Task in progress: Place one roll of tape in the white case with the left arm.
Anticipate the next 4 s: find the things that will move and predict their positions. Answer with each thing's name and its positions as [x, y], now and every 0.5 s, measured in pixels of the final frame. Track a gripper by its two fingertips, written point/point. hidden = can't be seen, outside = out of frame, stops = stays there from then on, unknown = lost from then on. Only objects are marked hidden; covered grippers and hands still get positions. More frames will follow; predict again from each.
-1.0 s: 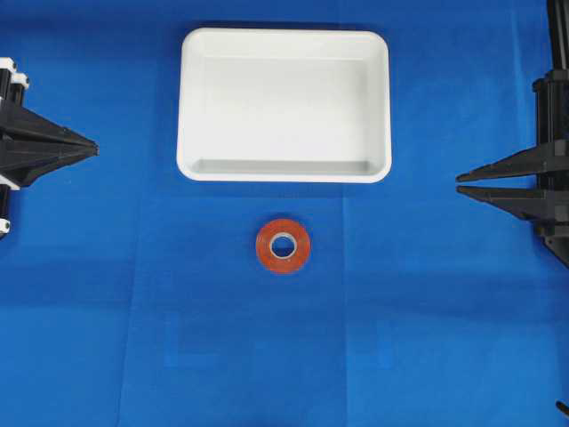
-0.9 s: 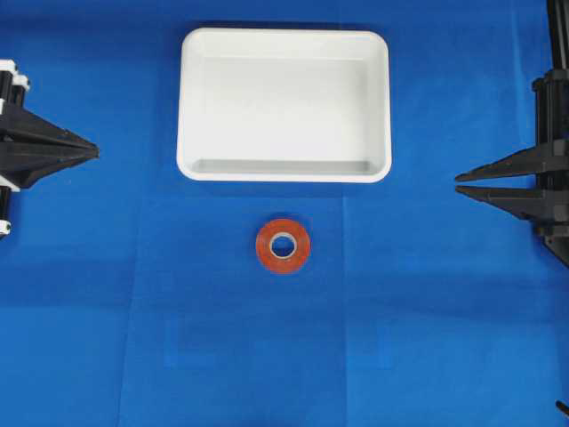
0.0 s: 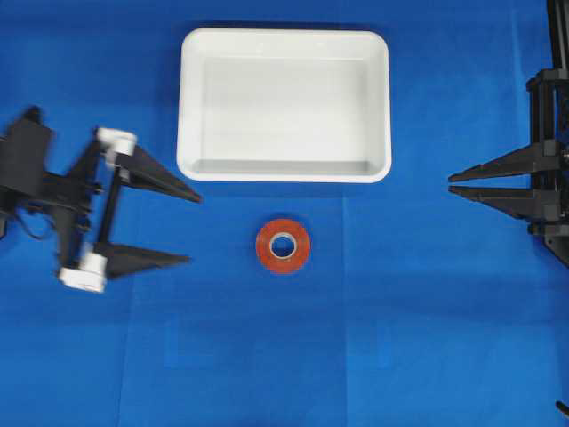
red tape roll: [283, 246] [283, 246] [283, 246] [283, 246] [277, 243] [279, 168] [275, 110] stops
robot's left gripper: [202, 196]/[185, 266] [268, 231]/[261, 293] [281, 244]/[277, 300] [286, 247]/[285, 288] [275, 250]/[274, 270] [281, 173]/[280, 194] [281, 115]/[284, 133] [280, 107]/[285, 149] [272, 88]/[277, 141]
robot's right gripper: [458, 161]/[458, 161] [452, 164]/[452, 164] [449, 166]/[449, 166] [448, 167]/[448, 167] [448, 167]/[448, 167] [447, 168]/[447, 168] [444, 169]/[444, 169] stops

